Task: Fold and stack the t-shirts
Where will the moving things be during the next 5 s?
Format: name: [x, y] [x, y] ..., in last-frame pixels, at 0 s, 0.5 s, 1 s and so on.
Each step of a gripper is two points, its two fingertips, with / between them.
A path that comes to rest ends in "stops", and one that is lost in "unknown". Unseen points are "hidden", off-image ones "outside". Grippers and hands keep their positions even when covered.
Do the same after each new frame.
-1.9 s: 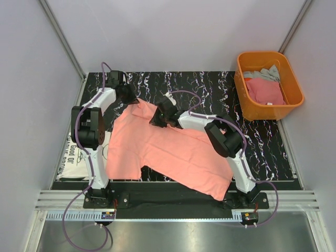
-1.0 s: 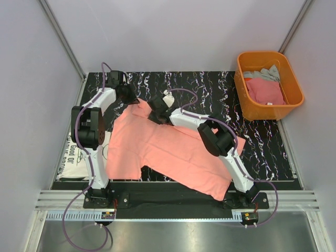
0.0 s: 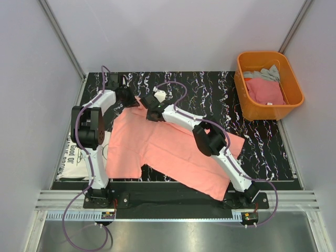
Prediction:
robot's left gripper: [139, 105]/[139, 105] [139, 106]/[139, 106] [138, 106]/[138, 106] [136, 104]/[136, 104] [133, 114]/[133, 114] [132, 115]/[132, 115] [132, 114]/[132, 114] [132, 114]/[133, 114] [132, 114]/[133, 114] [132, 114]/[133, 113] [129, 121]/[130, 120]
robot's right gripper: [153, 119]/[153, 119] [155, 122]/[155, 122] [154, 125]/[154, 125] [152, 121]/[152, 121] [154, 131]/[154, 131] [149, 130]/[155, 129] [151, 129]/[154, 129] [151, 128]/[154, 127] [154, 127]/[154, 127] [153, 127]/[153, 127] [154, 134]/[154, 134]

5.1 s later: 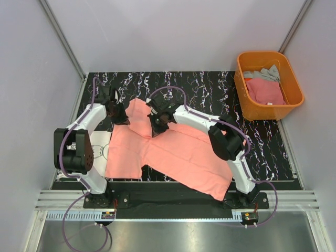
salmon pink t-shirt: [171, 149] [171, 149] [171, 149] [171, 149] [171, 149] [170, 141] stops
robot's left gripper: [128, 123]/[129, 123] [127, 130]/[128, 130] [122, 132]/[127, 130] [123, 110]/[129, 107] [137, 109]/[142, 105] [135, 101]/[139, 96] [124, 97]/[134, 92] [120, 115]/[128, 112] [124, 123]/[131, 119] [123, 121]/[131, 118] [124, 120]/[131, 116]
robot's right gripper: [153, 136]/[153, 136] [153, 138]/[153, 138] [151, 139]/[153, 139] [161, 133]/[169, 133] [183, 124]/[192, 125] [195, 125]/[204, 127] [187, 121]/[198, 126] [155, 124]/[160, 128] [151, 125]/[155, 128] stops

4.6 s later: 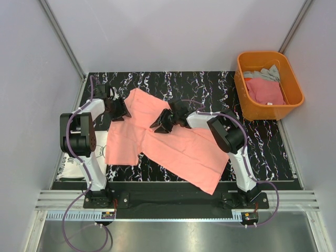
salmon pink t-shirt: [170, 138] [170, 138] [170, 138] [170, 138] [170, 138] [170, 138] [170, 138] [170, 138] [170, 127] [171, 121] [171, 120]
robot's left gripper: [124, 119]/[130, 116] [123, 120]/[131, 116] [123, 121]/[131, 117] [125, 120]/[128, 119] [125, 120]/[125, 120] [123, 124]/[125, 123] [131, 114]/[135, 112] [143, 112]/[146, 109] [143, 106]/[146, 103] [141, 102]/[144, 98] [121, 100]/[128, 96]
robot's right gripper: [151, 127]/[155, 131] [151, 128]/[154, 130] [151, 128]/[154, 130] [152, 129]/[153, 129] [152, 130]/[152, 130] [153, 132]/[154, 133] [174, 127]/[184, 131] [208, 132]/[208, 132] [208, 118]/[208, 118] [209, 109]/[210, 109] [206, 104]/[215, 106]

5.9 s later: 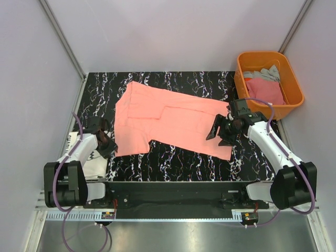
salmon pink t-shirt: [171, 120] [171, 120] [171, 120] [171, 120] [171, 120] [171, 120] [171, 121] [173, 121] [175, 118] [177, 113] [177, 112]
robot's left gripper: [111, 156]/[116, 152] [113, 157]/[118, 153] [114, 154]/[114, 154] [114, 151]/[114, 151] [114, 150]/[114, 150] [115, 149]/[115, 149] [115, 147]/[115, 147] [112, 144]/[112, 144] [116, 115]/[116, 115] [125, 92]/[125, 92] [129, 90]/[129, 90]
robot's right gripper: [207, 139]/[218, 144] [207, 138]/[218, 144] [207, 140]/[218, 146] [222, 154]/[228, 160] [228, 154]/[232, 162] [227, 155]/[230, 160] [228, 157]/[228, 157] [227, 163]/[227, 163] [231, 150]/[231, 150] [236, 140]/[236, 140] [238, 134]/[238, 134]

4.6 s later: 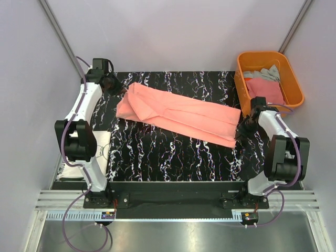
robot's left gripper: [126, 91]/[126, 91] [129, 89]/[129, 89] [129, 85]/[129, 85] [130, 86]/[130, 86] [131, 83]/[131, 83] [133, 85]/[133, 85] [134, 88]/[139, 82] [127, 95]/[132, 91] [132, 108]/[134, 107] [129, 110]/[132, 107] [131, 105]/[135, 101]
robot's right gripper: [236, 139]/[236, 139] [238, 134]/[238, 134] [236, 133]/[236, 133] [236, 132]/[236, 132] [237, 131]/[237, 131] [238, 129]/[238, 129] [237, 126]/[241, 132] [234, 127]/[246, 138] [232, 117]/[241, 124] [205, 120]/[211, 124] [203, 121]/[210, 125]

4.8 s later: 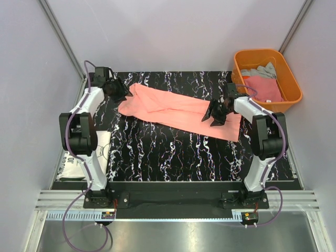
salmon pink t-shirt: [178, 111] [178, 114] [177, 122] [177, 124] stops
robot's left gripper: [127, 99]/[132, 96] [130, 112]/[135, 107] [119, 118]/[126, 112] [127, 109]/[134, 103] [130, 106]/[135, 102] [134, 106]/[137, 103] [136, 102]/[136, 102] stops
robot's right gripper: [203, 121]/[210, 125] [205, 126]/[212, 130] [205, 140]/[213, 145] [189, 119]/[200, 125] [164, 120]/[173, 122] [152, 123]/[162, 125] [147, 122]/[156, 125] [151, 124]/[157, 123] [141, 119]/[148, 116] [145, 125]/[149, 123] [147, 126]/[149, 124]

